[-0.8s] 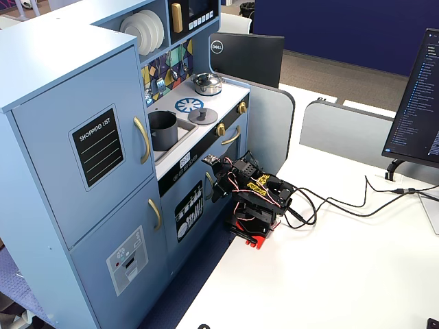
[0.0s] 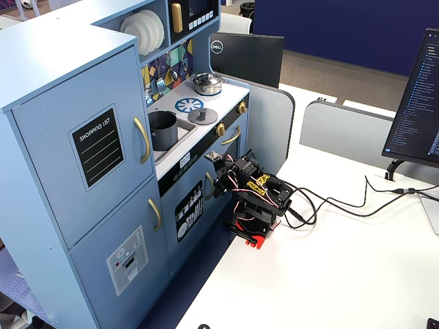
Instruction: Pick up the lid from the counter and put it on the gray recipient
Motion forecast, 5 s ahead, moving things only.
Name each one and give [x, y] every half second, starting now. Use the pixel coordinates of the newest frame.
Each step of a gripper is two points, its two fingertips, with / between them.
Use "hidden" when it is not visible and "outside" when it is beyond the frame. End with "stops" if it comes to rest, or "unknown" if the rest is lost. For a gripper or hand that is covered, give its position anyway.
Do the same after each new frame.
gray pot lid: [203, 116] [203, 116] [203, 116] [203, 116] [203, 116] [203, 116] [204, 114] [202, 108] [189, 99] [169, 103] [162, 114]
black robot gripper: [215, 197]/[217, 196] [207, 160]/[214, 157] [199, 122]/[212, 118] [197, 114]/[211, 110] [195, 114]/[211, 110] [194, 112]/[208, 109] [198, 111]/[206, 109] [198, 105]/[203, 103] [185, 97]/[189, 94] [165, 101]/[168, 98] [156, 113]/[159, 109]

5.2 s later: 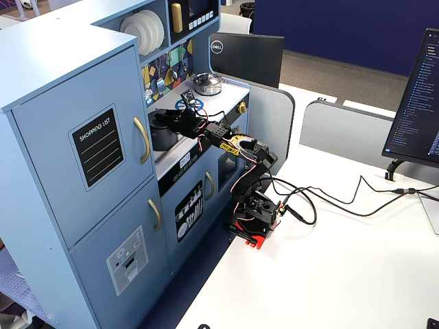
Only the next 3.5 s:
black robot gripper: [156, 117]/[159, 114] [154, 118]/[158, 115] [153, 119]/[156, 116] [154, 119]/[163, 112] [157, 125]/[167, 116] [200, 159]/[202, 156] [205, 177]/[207, 174] [210, 194]/[213, 193]

